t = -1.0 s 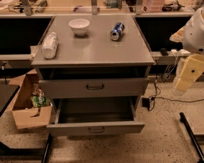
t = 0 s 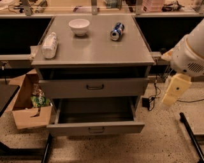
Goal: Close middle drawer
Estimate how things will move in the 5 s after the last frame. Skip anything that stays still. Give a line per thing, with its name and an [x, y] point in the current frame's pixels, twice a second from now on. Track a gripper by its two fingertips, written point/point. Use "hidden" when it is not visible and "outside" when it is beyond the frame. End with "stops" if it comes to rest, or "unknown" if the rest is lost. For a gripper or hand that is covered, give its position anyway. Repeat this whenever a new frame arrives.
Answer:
robot gripper: [164, 107]/[162, 57] [152, 121]/[156, 76] [149, 124]/[154, 80] [139, 134]/[145, 98] [135, 133]/[138, 112] [134, 130]/[135, 120] [134, 131]/[136, 121] [134, 136]/[136, 127] [134, 145]/[136, 139] [131, 141]/[134, 136] [128, 134]/[132, 130]

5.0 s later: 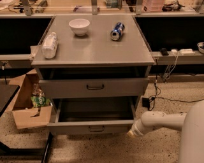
gray drawer with black handle: [96, 116] [96, 115] [96, 114] [96, 113] [96, 112] [95, 111] [95, 109] [95, 108] stops
robot gripper: [128, 134]/[132, 130] [128, 132]/[131, 128] [127, 129]/[130, 126] [127, 127]/[130, 124] [127, 126]/[130, 123] [126, 122]/[129, 120] [124, 119]/[127, 117] [125, 119]/[128, 116] [125, 117]/[128, 115] [125, 116]/[128, 114] [125, 115]/[128, 112]

